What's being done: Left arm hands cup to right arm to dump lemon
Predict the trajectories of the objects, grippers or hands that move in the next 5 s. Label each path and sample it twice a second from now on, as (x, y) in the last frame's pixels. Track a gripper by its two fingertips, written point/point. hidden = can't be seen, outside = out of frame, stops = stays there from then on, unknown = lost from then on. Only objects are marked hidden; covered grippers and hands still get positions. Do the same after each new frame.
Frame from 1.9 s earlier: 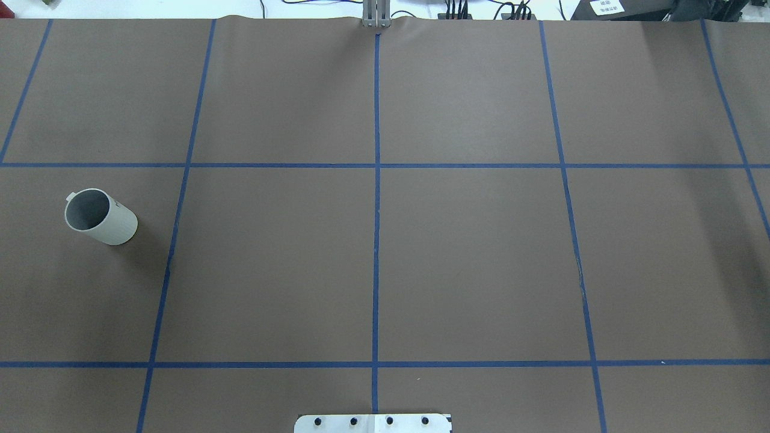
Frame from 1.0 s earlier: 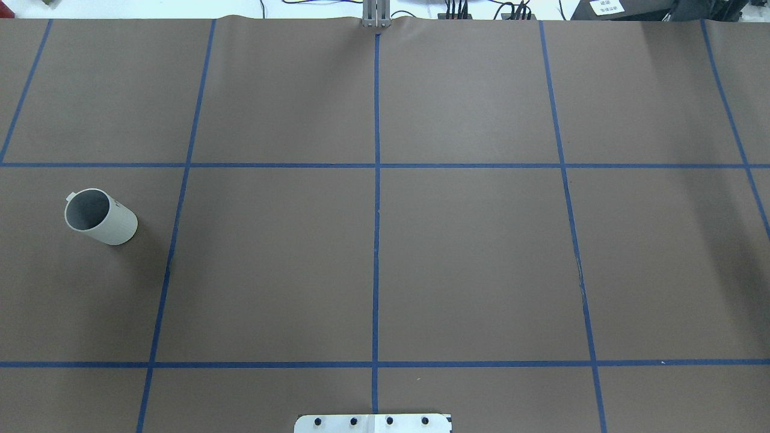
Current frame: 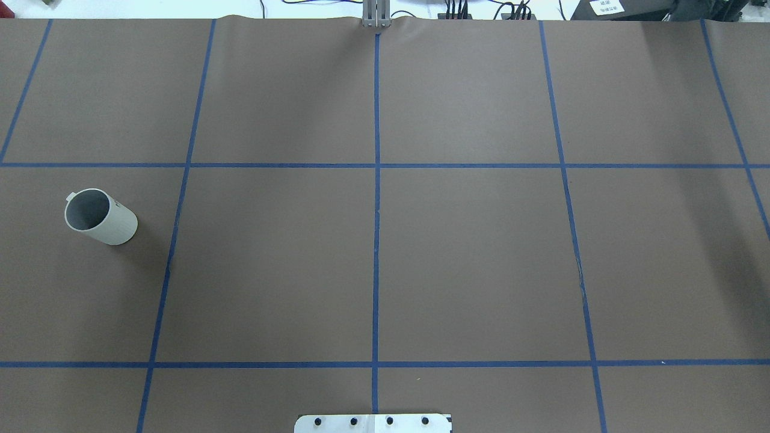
white mug: (102, 218) (102, 218) (102, 218) (102, 218) (102, 218) (104, 217) (112, 213) (143, 160) (174, 126) (210, 100) (262, 78)
robot's left gripper: outside outside/(51, 196) (29, 210)/(79, 201) (42, 207)/(90, 198) (55, 217)/(99, 210) (73, 219)/(88, 217) (85, 214)/(87, 214) (114, 161)/(116, 160) (145, 128)/(147, 128) (182, 98)/(184, 98) (238, 80)/(240, 79)
robot's right gripper: outside outside outside outside outside outside outside (745, 48)/outside (605, 74)/(652, 73) (485, 109)/(528, 101) (428, 127)/(468, 106)

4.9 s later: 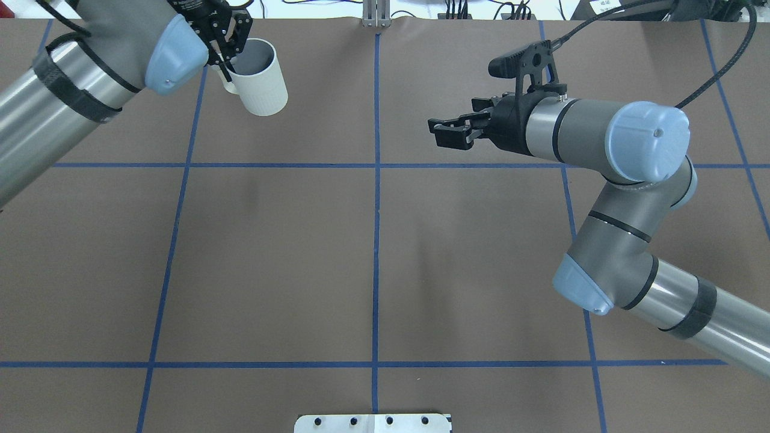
white mug: (256, 77) (303, 89) (350, 100) (374, 116) (390, 126) (402, 133) (409, 138) (411, 139) (410, 138) (410, 141) (418, 141)
robot's left gripper: (230, 80)/(232, 79) (288, 87)/(290, 86) (329, 100)/(331, 99) (348, 115)/(350, 115) (364, 127)/(366, 126) (375, 134)/(377, 133) (384, 144)/(386, 143) (387, 146)/(389, 146) (386, 146)/(389, 145) (365, 147)/(405, 133) (351, 135)/(403, 114)
robot's right gripper: (432, 125)/(472, 105) (411, 147)/(448, 117) (396, 164)/(432, 130) (393, 165)/(429, 131) (393, 167)/(429, 133) (394, 168)/(429, 135) (394, 169)/(429, 135) (396, 170)/(431, 137) (396, 169)/(428, 139) (397, 171)/(429, 141) (402, 173)/(433, 144)

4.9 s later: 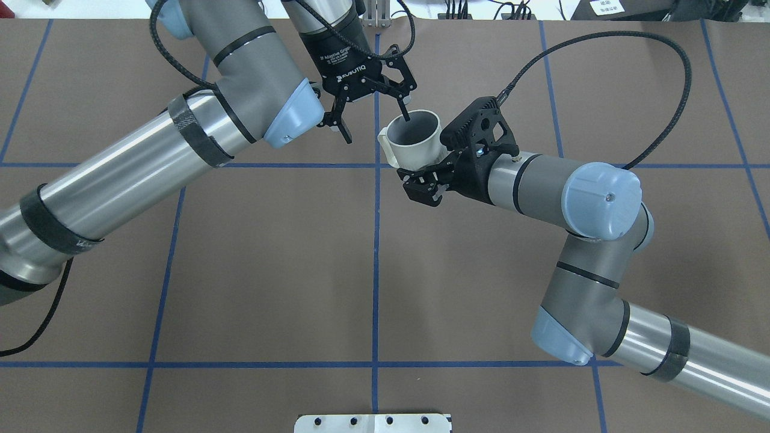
white mug: (414, 143) (443, 127) (503, 101) (641, 65) (729, 51) hidden hidden hidden hidden hidden hidden
robot's left gripper: (352, 138)/(404, 118) (337, 112)/(389, 89) (327, 103)/(379, 79) (317, 100)/(368, 75) (304, 95)/(354, 69) (296, 99)/(347, 74) (296, 100)/(346, 75) (295, 99)/(345, 75) (294, 99)/(345, 74) (293, 97)/(344, 72) (291, 93)/(342, 69)
robot's right gripper: (401, 173)/(432, 143) (417, 164)/(449, 136) (480, 129)/(515, 103) (624, 85)/(668, 65) (733, 89)/outside outside outside outside outside outside outside

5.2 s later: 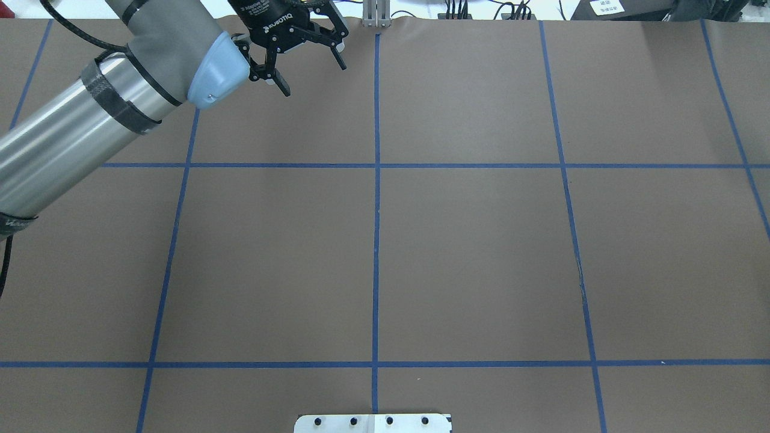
robot's left gripper: (291, 92)/(341, 68) (293, 92)/(343, 68) (293, 94)/(343, 70) (295, 94)/(345, 71) (294, 93)/(345, 70) (294, 92)/(344, 70) (294, 92)/(344, 69) (294, 93)/(344, 70) (296, 96)/(346, 75) (298, 98)/(348, 77) (300, 102)/(350, 82)

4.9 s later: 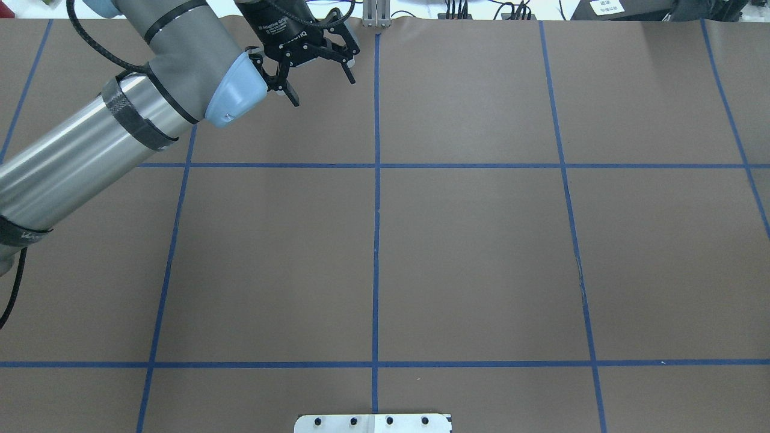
white mug: hidden hidden hidden hidden hidden hidden hidden (766, 75) (726, 65) (641, 61) (550, 84)
robot's right gripper: outside outside outside outside outside outside outside outside (707, 75)/(740, 68) (610, 80)/(649, 58) (529, 109)/(568, 81)

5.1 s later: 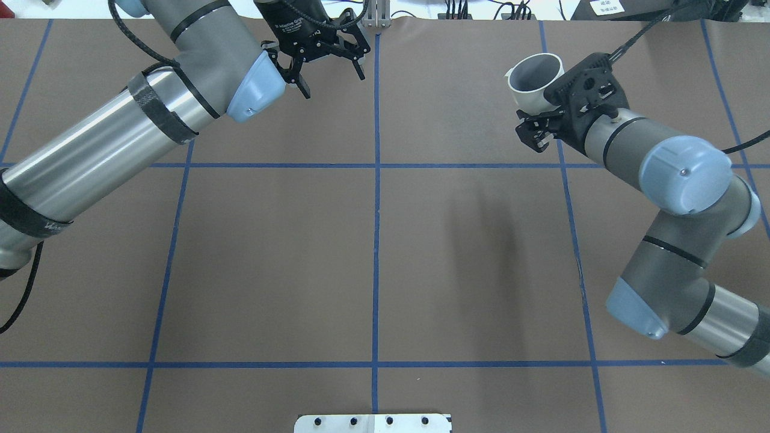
white mug: (538, 88) (480, 108) (458, 112) (441, 116) (436, 117) stops
robot's left gripper: (311, 94)/(360, 77) (336, 89)/(386, 67) (346, 92)/(394, 69) (344, 101)/(389, 76) (341, 104)/(382, 73) (368, 131)/(411, 100) (388, 134)/(420, 111) (395, 134)/(417, 118) (399, 133)/(417, 121) stops
robot's right gripper: (521, 113)/(559, 85) (467, 134)/(504, 105) (440, 143)/(477, 113) (428, 143)/(465, 113) stops

